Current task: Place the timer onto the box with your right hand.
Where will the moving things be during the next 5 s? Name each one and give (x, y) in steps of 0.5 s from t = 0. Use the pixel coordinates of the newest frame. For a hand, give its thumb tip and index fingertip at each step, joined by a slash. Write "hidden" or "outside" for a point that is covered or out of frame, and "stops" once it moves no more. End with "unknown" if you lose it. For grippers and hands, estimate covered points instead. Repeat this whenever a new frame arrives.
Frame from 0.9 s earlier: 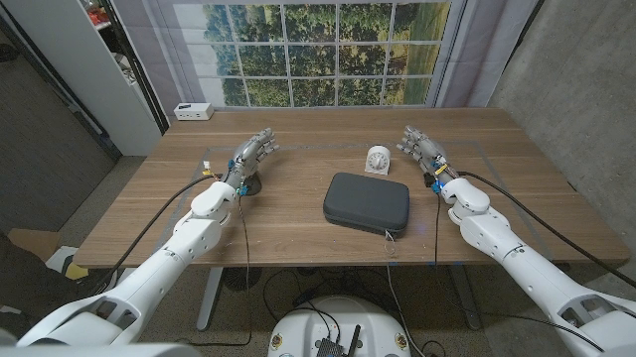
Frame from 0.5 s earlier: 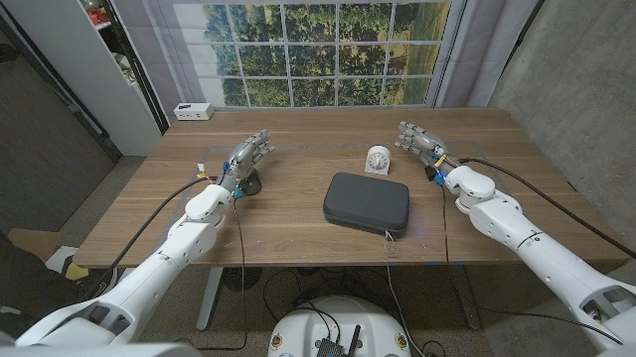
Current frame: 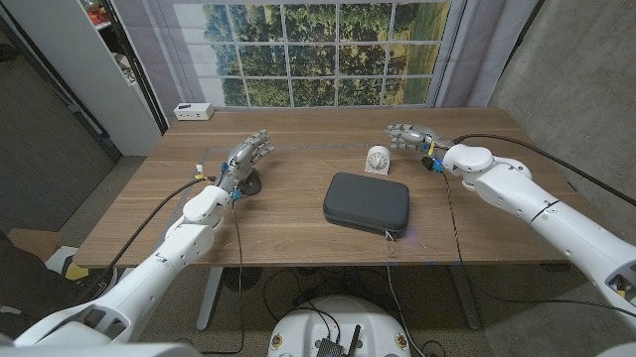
white dial timer: (378, 161) (378, 161) (378, 161) (378, 161) (378, 161) (378, 159) (380, 153) (382, 148) (386, 148) (385, 159) (382, 170)
right robot hand: (391, 134)/(389, 127) (385, 142)/(382, 137) (377, 148)/(378, 141) (372, 154)/(374, 145) (374, 158)/(372, 147) (376, 158)/(374, 144) (377, 152)/(375, 138) (379, 147)/(377, 132) (382, 147)/(380, 132) (382, 157)/(379, 142) (379, 168)/(376, 153)

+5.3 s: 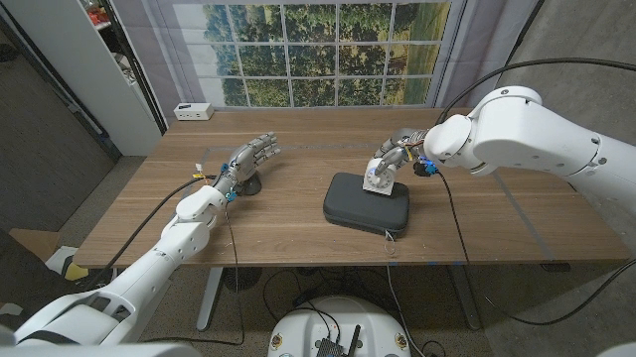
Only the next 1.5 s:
white dial timer: (380, 177) (377, 187) stops

